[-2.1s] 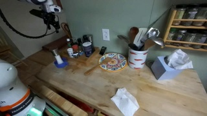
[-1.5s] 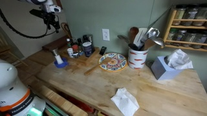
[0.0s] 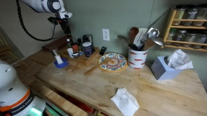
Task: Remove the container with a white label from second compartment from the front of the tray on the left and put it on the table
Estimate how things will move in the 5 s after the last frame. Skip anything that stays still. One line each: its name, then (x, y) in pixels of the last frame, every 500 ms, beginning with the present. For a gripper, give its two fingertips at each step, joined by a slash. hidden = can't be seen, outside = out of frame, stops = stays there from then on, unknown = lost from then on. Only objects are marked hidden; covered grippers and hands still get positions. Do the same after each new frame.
gripper: (70, 37)/(66, 34) (74, 37)/(73, 34) (72, 37)/(72, 34) (72, 39)/(72, 36) (71, 43)/(72, 39) (72, 43)/(73, 39) (72, 45)/(74, 41) stops

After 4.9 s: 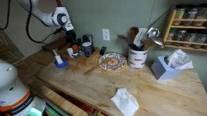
spice jar with white label: (75, 45) (75, 45) (75, 45) (75, 43) (73, 39) (73, 38) (75, 43) (77, 43) (83, 48) (87, 53) (89, 56)
gripper: (72, 46)/(75, 42) (73, 47)/(76, 43) (74, 46)/(76, 44) (73, 43)/(75, 41) (71, 36)/(73, 34) (71, 34)/(74, 32) (72, 39)/(76, 37) (72, 39)/(76, 37) (81, 44)/(85, 41) (85, 52)/(89, 49) (87, 56)/(91, 53)

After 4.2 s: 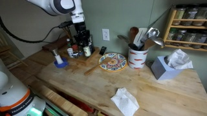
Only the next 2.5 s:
spice jar with white label: (87, 51) (88, 54) (89, 57) (91, 60) stops
gripper: (84, 47)/(88, 44) (86, 54)/(90, 51) (88, 57)/(91, 54) (88, 57)/(91, 54) (89, 57)/(92, 54) (88, 56)/(93, 51)

